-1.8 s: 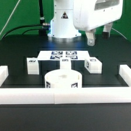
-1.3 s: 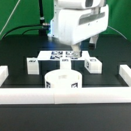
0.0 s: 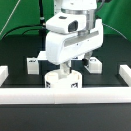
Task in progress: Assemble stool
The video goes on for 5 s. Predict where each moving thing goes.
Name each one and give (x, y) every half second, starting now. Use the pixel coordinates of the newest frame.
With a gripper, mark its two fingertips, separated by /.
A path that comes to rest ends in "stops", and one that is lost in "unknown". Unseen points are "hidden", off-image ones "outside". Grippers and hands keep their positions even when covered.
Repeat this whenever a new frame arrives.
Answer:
round white stool seat: (63, 81) (62, 82) (60, 83) (65, 83) (63, 82) (58, 82) (70, 82) (88, 82) (96, 83) (112, 83) (112, 83)
gripper: (69, 72)/(83, 65) (65, 75)/(79, 68) (59, 76)/(74, 69) (62, 78)/(75, 71) (68, 75)/(70, 74) (69, 74)/(69, 74) (80, 74)/(80, 74) (93, 74)/(93, 73) (98, 74)/(98, 73) (114, 75)/(114, 75) (113, 78)/(114, 73)

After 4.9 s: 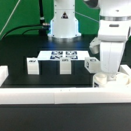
gripper: (113, 78)/(114, 73) (112, 81)/(115, 71) (112, 80)/(115, 71) (105, 66)/(114, 59) (102, 66)/(117, 60) (95, 66)/(115, 62) (88, 64)/(107, 61) (89, 64)/(108, 61) (87, 65)/(106, 62) (84, 67)/(103, 65) (89, 66)/(99, 65)

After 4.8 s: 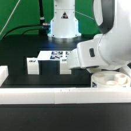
white stool leg with tags: (93, 65) (93, 65) (95, 44) (99, 46) (106, 43) (108, 47) (109, 50) (116, 56) (114, 60) (116, 65) (117, 69)
gripper: (89, 67)/(99, 65) (89, 66)/(99, 65) (91, 45)/(102, 43) (95, 46)/(106, 44) (101, 37)/(112, 35) (111, 35)/(122, 35) (100, 39)/(112, 39) (110, 44)/(120, 45) (110, 50)/(119, 51) (112, 54)/(121, 55) (113, 60)/(122, 61)

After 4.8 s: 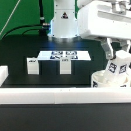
gripper: (113, 58)/(122, 59) (113, 60)/(122, 61) (109, 60)/(126, 62) (108, 60)/(126, 62) (112, 46)/outside (116, 50)/outside (115, 54)/(129, 50) (122, 56)/(124, 51) (127, 59)/(115, 53) (127, 64)/(110, 57) (120, 62)/(115, 59)

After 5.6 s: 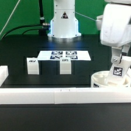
white stool leg with tags: (119, 72) (121, 72) (123, 72) (123, 72) (123, 72) (122, 71) (121, 71) (120, 71) (120, 71) (121, 71) (121, 71)
gripper: (117, 62)/(121, 60) (116, 62)/(127, 61) (116, 61)/(130, 62) (118, 61)/outside (121, 61)/(130, 64) (128, 61)/(127, 64) (129, 59)/(130, 65) (122, 53)/outside (115, 54)/outside (112, 57)/outside (116, 56)/outside

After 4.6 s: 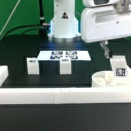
white stool leg with tags: (121, 71) (121, 71) (121, 71) (121, 71) (119, 71) (123, 72) (121, 72) (121, 71) (123, 71) (126, 71) (128, 72)
gripper: (112, 57)/outside (118, 57)/outside (121, 62)/(127, 55) (119, 68)/(124, 61) (117, 66)/(125, 63) (115, 65)/(129, 65) (114, 66)/(128, 66) (115, 64)/(127, 67) (121, 64)/(123, 68) (127, 63)/(127, 68) outside/(129, 67)

